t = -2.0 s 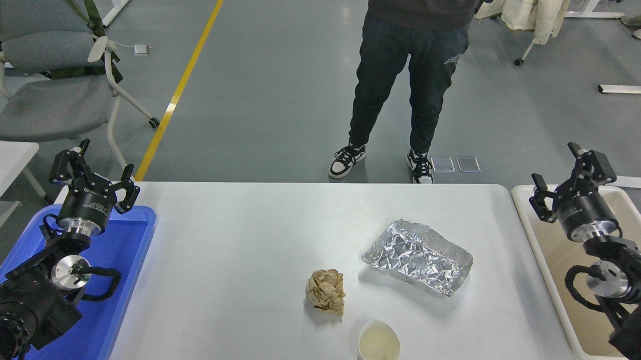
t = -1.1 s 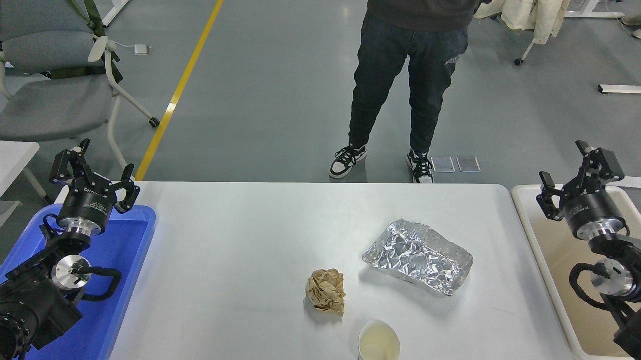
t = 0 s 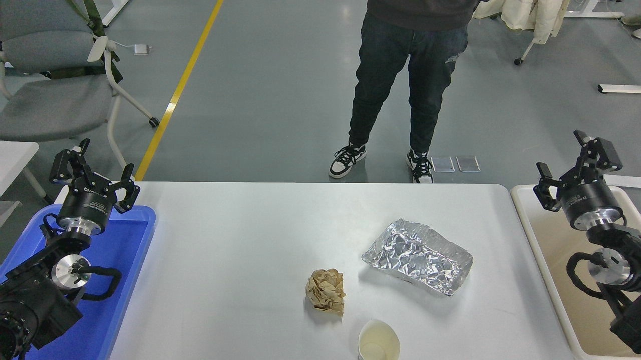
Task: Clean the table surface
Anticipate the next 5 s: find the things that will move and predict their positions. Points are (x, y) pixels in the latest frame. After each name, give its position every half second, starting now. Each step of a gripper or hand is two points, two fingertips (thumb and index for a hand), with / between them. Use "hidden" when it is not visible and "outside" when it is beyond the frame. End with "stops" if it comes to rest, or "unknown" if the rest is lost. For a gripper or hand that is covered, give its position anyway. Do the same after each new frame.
robot's right gripper: (574, 132)/(539, 161) (547, 126)/(522, 163) (483, 158)/(476, 198) (411, 279)/(431, 305) (399, 331)/(429, 336) (385, 334)/(418, 343) (385, 331)/(421, 344) (384, 344)/(421, 357) (382, 347)/(416, 352) (385, 357)/(385, 357) (380, 352)/(380, 352)

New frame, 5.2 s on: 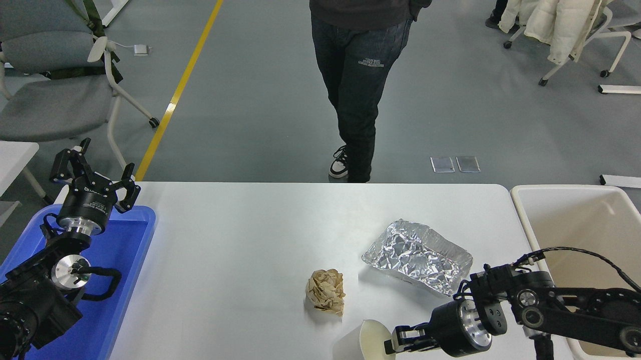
white paper cup: (365, 345) (377, 275) (410, 208) (478, 178) (579, 149) (637, 143) hidden (637, 238) (625, 264) (622, 268) hidden
robot's right gripper: (382, 351)/(382, 351) (392, 296)/(392, 296) (427, 216)/(427, 216) (488, 190)/(488, 190) (601, 159)/(601, 159) outside outside outside (632, 276)/(632, 276) (624, 262)/(632, 302) (625, 267)/(635, 307)

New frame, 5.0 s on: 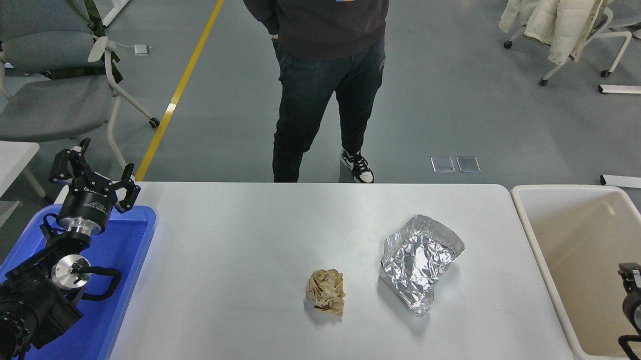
human hand: outside outside (109, 44)/(98, 60) (129, 42)/(121, 61) (237, 54)/(231, 68) (126, 45)/(102, 54) (133, 48)/(117, 54) (232, 103)/(232, 113) (216, 94)/(216, 100) (216, 105)/(219, 114) (217, 106)/(219, 113)
robot's right gripper: (624, 266)/(635, 307) (629, 263)/(638, 303) outside/(624, 265) (612, 183)/(572, 209) (585, 160)/(542, 185) (573, 157)/(532, 181) (566, 132)/(531, 166) (491, 164)/(483, 204) (440, 227)/(461, 258) (427, 262)/(456, 288) (418, 257)/(447, 283)

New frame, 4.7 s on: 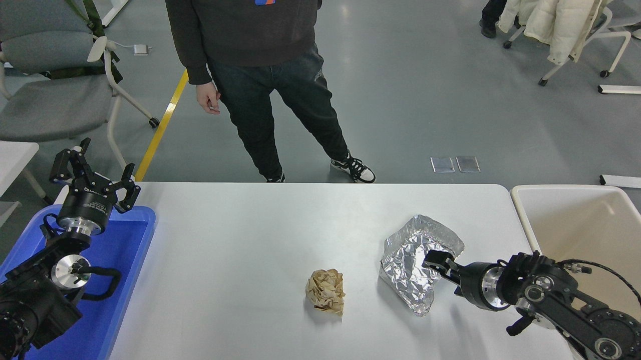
aluminum foil tray: (421, 262) (421, 262) (421, 262) (424, 256) (451, 228) (487, 192) (540, 157) (608, 155) hidden hidden (639, 266)
human hand: (216, 106)/(219, 113) (217, 106)/(219, 113) (217, 106)/(219, 113) (217, 106)/(218, 113) (213, 105)/(214, 111) (218, 97)/(218, 103) (245, 78)/(245, 84) (258, 64)/(256, 70) outside outside outside
robot's right gripper: (422, 261)/(451, 287) (413, 258)/(442, 284) (427, 274)/(427, 274) (431, 271)/(431, 271) (458, 253)/(458, 253) (491, 210)/(491, 210) (548, 175)/(548, 175) (632, 168)/(632, 168) outside outside outside

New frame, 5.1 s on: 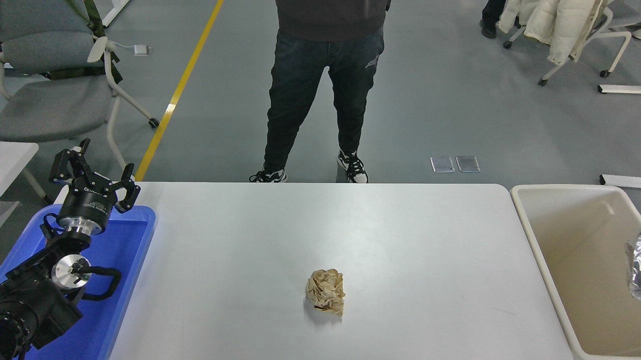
aluminum foil tray: (639, 266) (626, 258) (588, 281) hidden hidden hidden hidden hidden hidden hidden hidden
human hand: outside outside outside outside outside outside (231, 18)/(222, 33) (228, 67)/(222, 76) (218, 87)/(215, 93) (215, 90)/(211, 96) (209, 98)/(204, 105)
robot's right gripper: outside outside outside outside outside/(637, 256) (617, 162)/(579, 193) (570, 160)/(531, 185) (553, 158)/(516, 183) (545, 141)/(514, 174) (514, 116)/(498, 160) (405, 181)/(421, 220)

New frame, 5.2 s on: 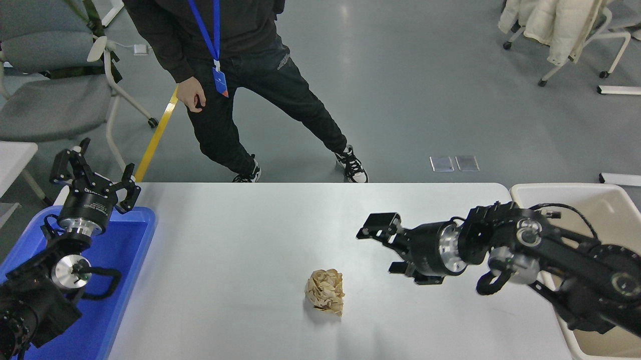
crumpled brown paper ball: (325, 291) (325, 291) (325, 291) (325, 291) (325, 291) (325, 291) (323, 290) (321, 287) (319, 281) (310, 272) (280, 250)
human hand: (204, 104)/(199, 111) (212, 102)/(209, 109) (235, 92)/(231, 99) (241, 90)/(238, 97) (243, 89)/(240, 96) (243, 89)/(240, 96) (244, 90)/(241, 97) (244, 90)/(241, 97) (243, 89)/(240, 96) (242, 85)/(239, 92) (245, 68)/(241, 76)
robot's right gripper: (356, 233)/(384, 264) (293, 293)/(333, 309) (303, 290)/(344, 292) (310, 284)/(350, 284) (294, 279)/(333, 280) (299, 292)/(336, 286) (299, 303)/(336, 295) (304, 306)/(322, 301) (314, 305)/(314, 305) (303, 294)/(303, 294) (266, 272)/(266, 272)

